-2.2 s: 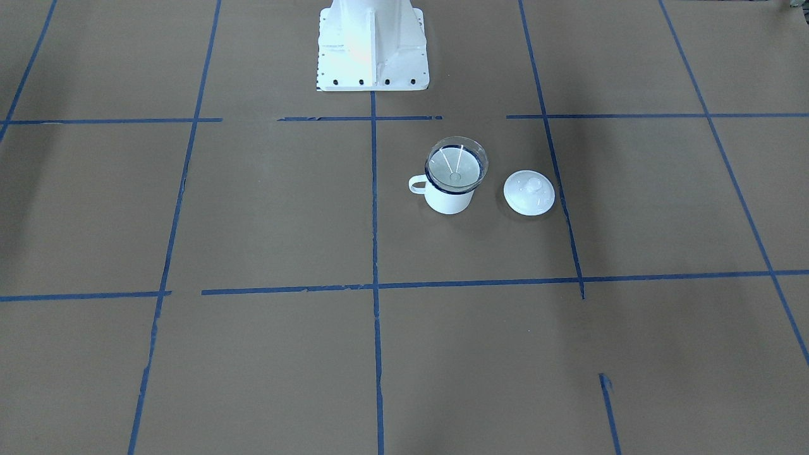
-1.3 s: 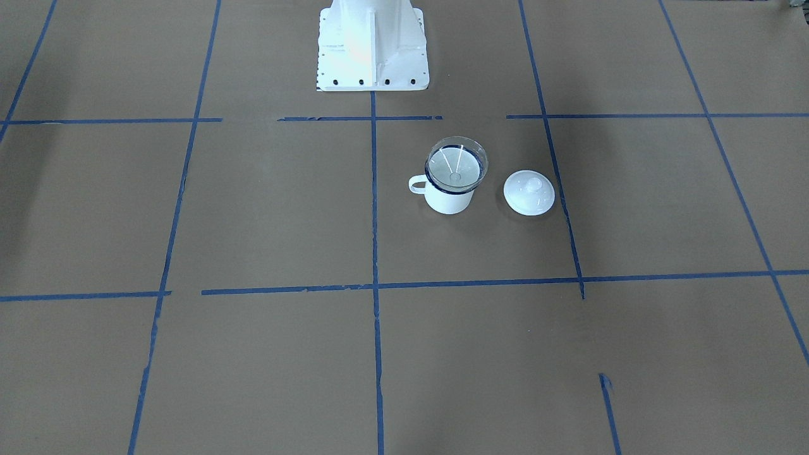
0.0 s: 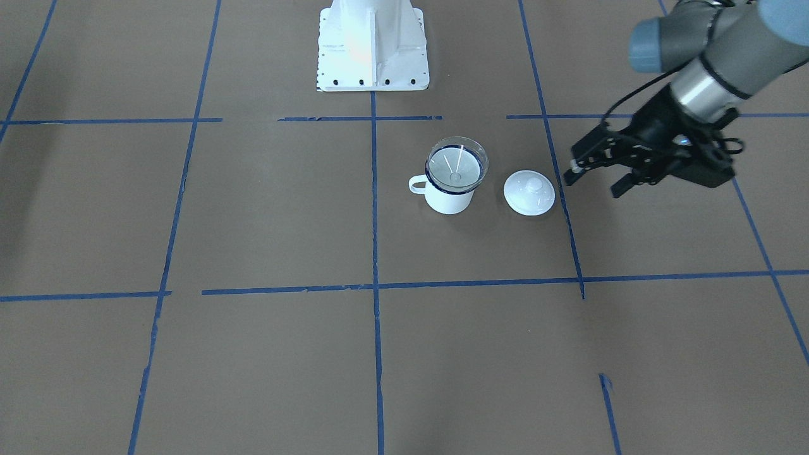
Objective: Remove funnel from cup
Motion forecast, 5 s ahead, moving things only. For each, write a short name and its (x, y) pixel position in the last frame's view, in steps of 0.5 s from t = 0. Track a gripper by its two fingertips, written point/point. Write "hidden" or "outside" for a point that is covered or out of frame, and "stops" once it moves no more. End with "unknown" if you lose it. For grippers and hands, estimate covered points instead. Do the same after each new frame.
clear funnel: (456, 166) (457, 166) (457, 166) (458, 166) (457, 165) (456, 164) (474, 210) (498, 273) (520, 328) (520, 338) (519, 346)
robot's left gripper: (610, 196)/(566, 185) (470, 167)/(421, 174) (447, 165)/(403, 175) (444, 170)/(415, 176) (431, 172)/(428, 173) (432, 166)/(430, 166) (466, 166)/(464, 166) (487, 255)/(487, 256) (518, 336)/(518, 337) (527, 352)/(527, 353) (523, 347)/(520, 353)

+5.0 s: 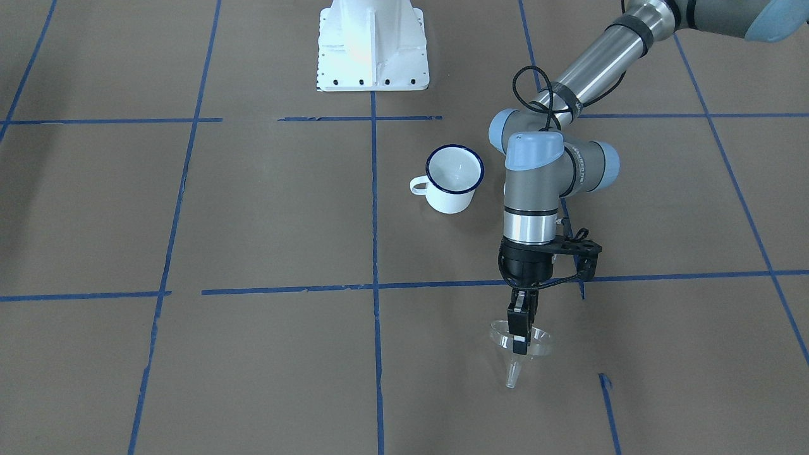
robot's left gripper: (523, 349)/(522, 352) (527, 310)/(505, 325) (548, 248)/(506, 252) (569, 210)/(518, 204) (585, 182)/(538, 180) (553, 177)/(512, 180) (546, 182)/(506, 185) (553, 182)/(514, 185) (553, 182)/(516, 186) (541, 186)/(521, 188) (539, 186)/(522, 188)

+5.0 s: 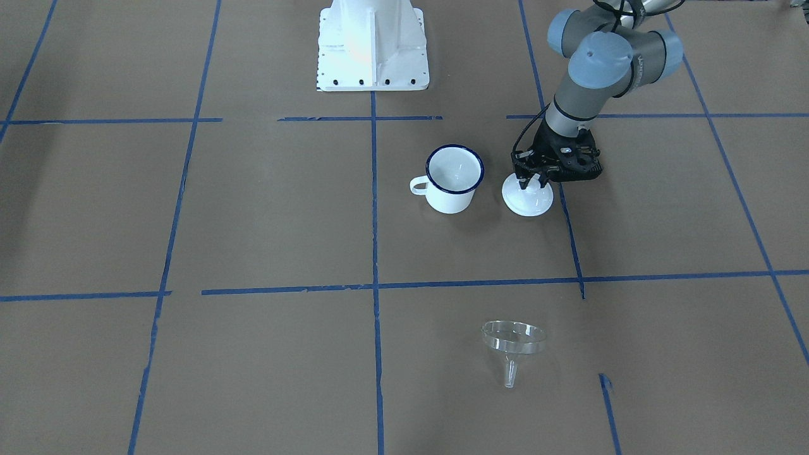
white lid: (527, 193) (530, 184) (533, 174) (534, 166) (506, 166) (478, 166) (455, 166) stops
robot's left gripper: (539, 186)/(522, 187) (539, 187)/(524, 188) (547, 186)/(531, 187) (543, 151)/(525, 153) (485, 130)/(467, 133) (466, 150)/(449, 154) stops

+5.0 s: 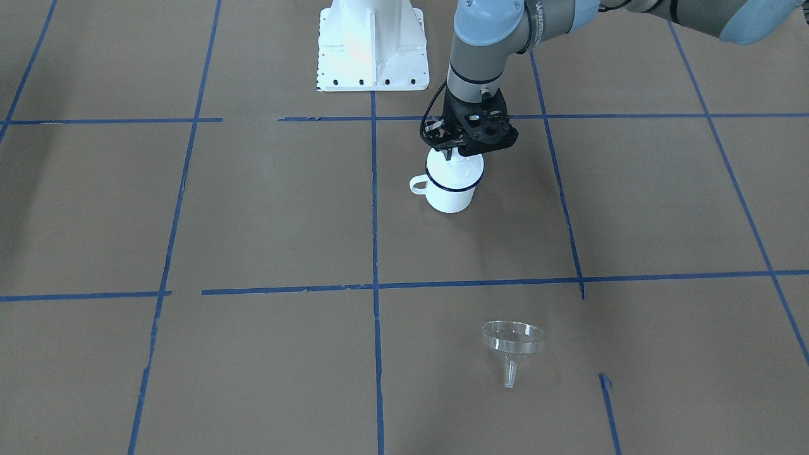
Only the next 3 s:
robot's left gripper: (465, 155)/(448, 159) (464, 158)/(447, 161) (471, 159)/(442, 165) (511, 149)/(463, 151) (614, 166)/(562, 164) (766, 183)/(712, 177) outside

